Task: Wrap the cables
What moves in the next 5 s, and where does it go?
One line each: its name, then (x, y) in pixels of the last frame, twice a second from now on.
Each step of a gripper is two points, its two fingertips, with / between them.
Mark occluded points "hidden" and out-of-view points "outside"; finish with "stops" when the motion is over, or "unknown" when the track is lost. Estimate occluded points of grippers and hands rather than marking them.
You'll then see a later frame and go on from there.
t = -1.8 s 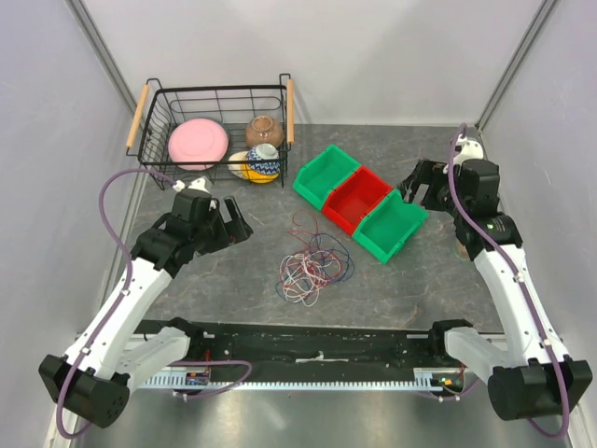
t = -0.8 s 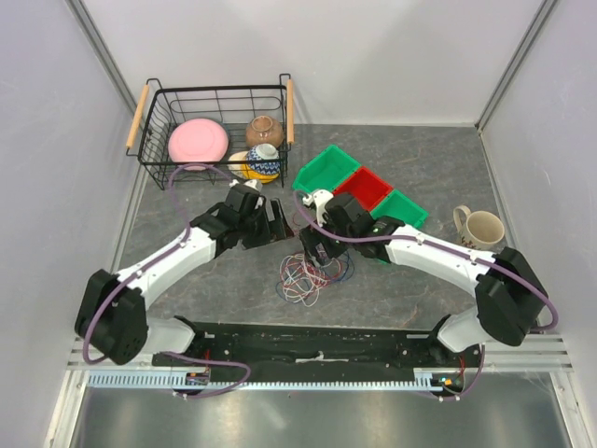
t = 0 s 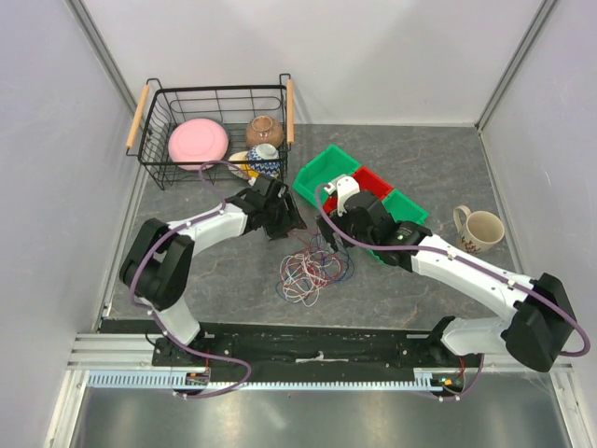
red cable: (304, 245) (300, 240) (283, 230) (257, 217) (237, 208) (229, 206) (220, 205) (204, 211) (183, 219) (208, 212) (224, 211)
red cable: (315, 269) (315, 269) (313, 268) (310, 267) (308, 264) (308, 251) (308, 238) (374, 168) (449, 98) (402, 143) (374, 170)
robot's left gripper: (288, 235)/(306, 227) (294, 226)/(294, 226) (265, 193)/(265, 193) (198, 177)/(198, 177) (197, 177)/(197, 177) (191, 180)/(191, 180) (164, 188)/(164, 188) (161, 199)/(161, 199) (128, 203)/(128, 203) (140, 182)/(140, 182) (195, 189)/(195, 189)
robot's right gripper: (325, 236)/(352, 220) (326, 238)/(352, 221) (315, 241)/(340, 224) (301, 246)/(322, 227) (298, 250)/(316, 231) (307, 261)/(308, 260) (324, 196)/(324, 196) (372, 118)/(372, 118) (446, 76)/(446, 76) (393, 102)/(393, 102) (353, 137)/(353, 137)

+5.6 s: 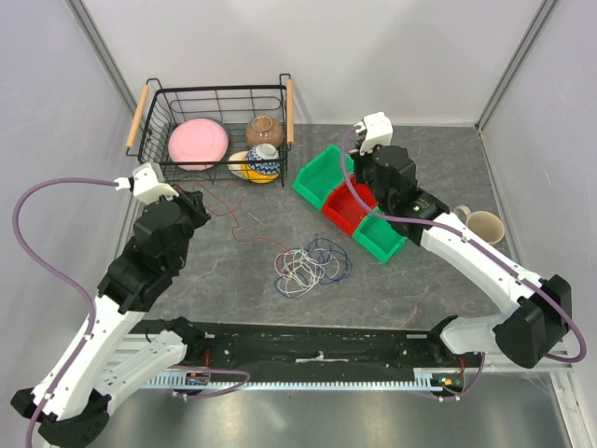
red cable: (234, 215) (235, 215) (236, 214) (240, 209) (242, 207) (243, 206) (263, 197) (290, 189) (318, 181) (344, 179) (351, 197)
red cable: (359, 187) (355, 200) (351, 208) (351, 209) hidden hidden hidden hidden (351, 209) stops
robot's left gripper: (199, 192)/(199, 192) (200, 192)/(200, 192) (202, 192)/(202, 192) (208, 187)/(208, 187) (211, 178)/(211, 178) (212, 178)/(212, 178) (227, 184)/(227, 184) (265, 188)/(265, 188) (300, 184)/(300, 184) (342, 177)/(342, 177) (352, 189)/(352, 189)
robot's right gripper: (358, 152)/(358, 152) (359, 179)/(359, 179) (347, 198)/(365, 194) (302, 213)/(319, 192) (278, 253)/(286, 238) (279, 245)/(279, 245) (284, 176)/(284, 176) (275, 187)/(275, 187) (321, 171)/(321, 171) (358, 168)/(358, 168) (367, 183)/(372, 182)

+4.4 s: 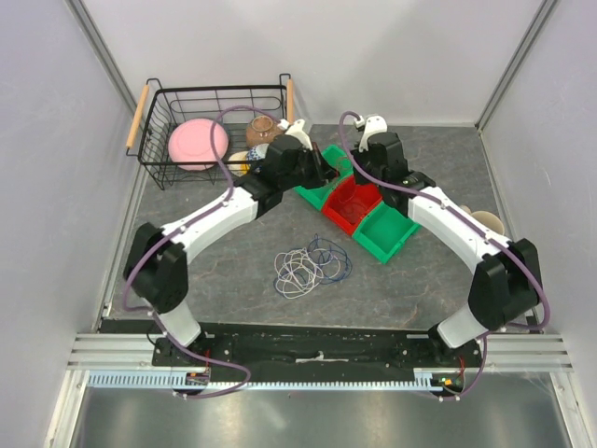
red cable: (343, 176) (350, 194) (353, 202) stops
robot's left gripper: (338, 174)/(338, 174) (352, 189)/(352, 189) (347, 190)/(347, 190) (353, 190)/(353, 190) (367, 192)/(367, 192) (360, 196)/(360, 196) (346, 201)/(367, 201) (344, 178)/(375, 176) (241, 229)/(272, 218) (226, 257)/(253, 241) (232, 257)/(258, 241)
robot's right gripper: (356, 167)/(356, 167) (368, 181)/(370, 180) (360, 180)/(383, 179) (384, 167)/(416, 172) (399, 170)/(432, 178) (400, 169)/(433, 177) (401, 167)/(435, 176) (396, 167)/(430, 175) (321, 210)/(347, 200) (296, 254)/(314, 241) (308, 255)/(308, 255)

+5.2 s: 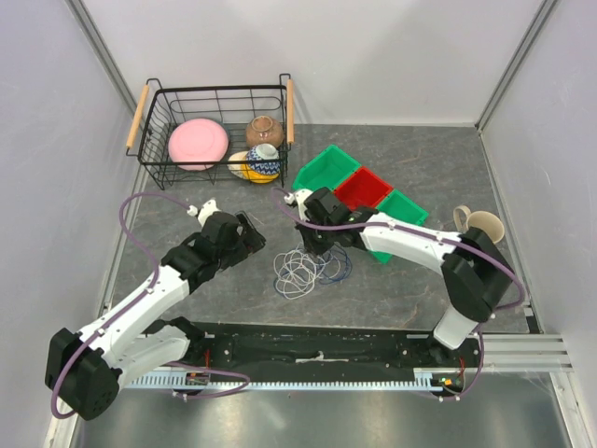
white cable: (294, 272) (300, 233) (307, 194) (323, 166) (353, 142) (380, 136) (417, 148) (398, 171) (399, 204) (390, 218) (384, 228)
robot's left gripper: (236, 255)/(263, 239) (255, 247)/(279, 237) (267, 237)/(288, 234) (279, 227)/(301, 228) (288, 227)/(309, 229) stops
robot's right gripper: (307, 250)/(307, 250) (299, 170)/(299, 170) (315, 132)/(315, 132) (329, 117)/(329, 117) (378, 63)/(378, 63) (401, 73)/(401, 73) (445, 75)/(445, 75) (423, 115)/(423, 115) (428, 159)/(428, 159) (411, 180)/(411, 180) (405, 203)/(405, 203)

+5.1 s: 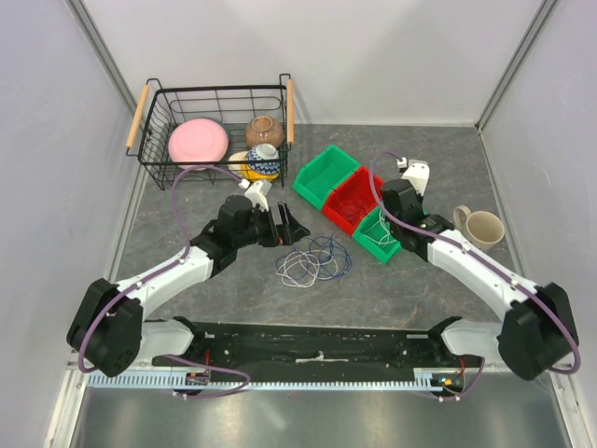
blue cable: (311, 254) (311, 254) (311, 254) (311, 254) (307, 248) (294, 227) (264, 206) (248, 205) (251, 198) (294, 168) (324, 153)
robot's left gripper: (286, 233)/(309, 232) (277, 244)/(301, 240) (278, 246)/(302, 241) (287, 245)/(305, 241) (295, 244)/(295, 244) (282, 208)/(282, 208) (239, 184)/(239, 184) (217, 188)/(217, 188) (237, 181)/(237, 181) (298, 138)/(298, 138) (320, 140)/(320, 140)
robot's right gripper: (401, 206)/(401, 206) (393, 217)/(396, 217) (383, 194)/(417, 197) (372, 199)/(405, 197) (359, 205)/(390, 197) (319, 237)/(338, 216) (307, 247)/(325, 228) (325, 268)/(342, 253) (325, 259)/(343, 241) (329, 244)/(349, 227) (338, 232)/(361, 217)

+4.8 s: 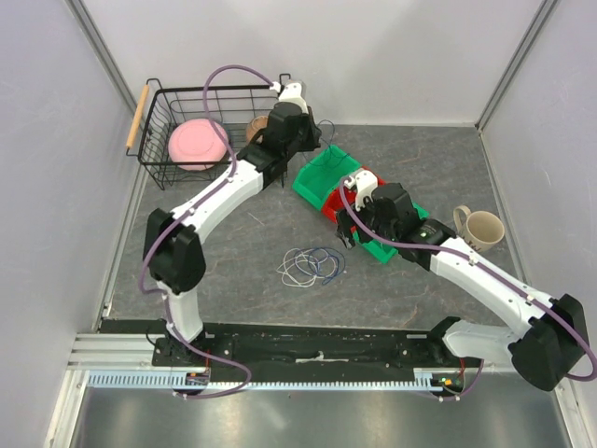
blue cable: (324, 147) (325, 169) (325, 173) stops
blue cable: (321, 264) (321, 264) (321, 264) (321, 264) (321, 264) (323, 263) (324, 262) (325, 255) (328, 238) (320, 176) (320, 129)
robot's left gripper: (320, 132)/(320, 132) (322, 158)/(322, 158) (318, 170)/(334, 170) (295, 166)/(324, 166) (256, 245)/(285, 240) (264, 256)/(291, 249) (264, 256)/(292, 249) (266, 255)/(293, 249) (266, 253)/(293, 246) (265, 255)/(292, 249) (265, 257)/(291, 251)
robot's right gripper: (337, 232)/(359, 217) (339, 231)/(362, 217) (337, 233)/(360, 218) (332, 244)/(352, 231) (328, 269)/(346, 258) (332, 265)/(349, 255) (334, 263)/(351, 255) (341, 259)/(342, 259) (339, 228)/(339, 228) (339, 156)/(339, 156) (342, 100)/(342, 100)

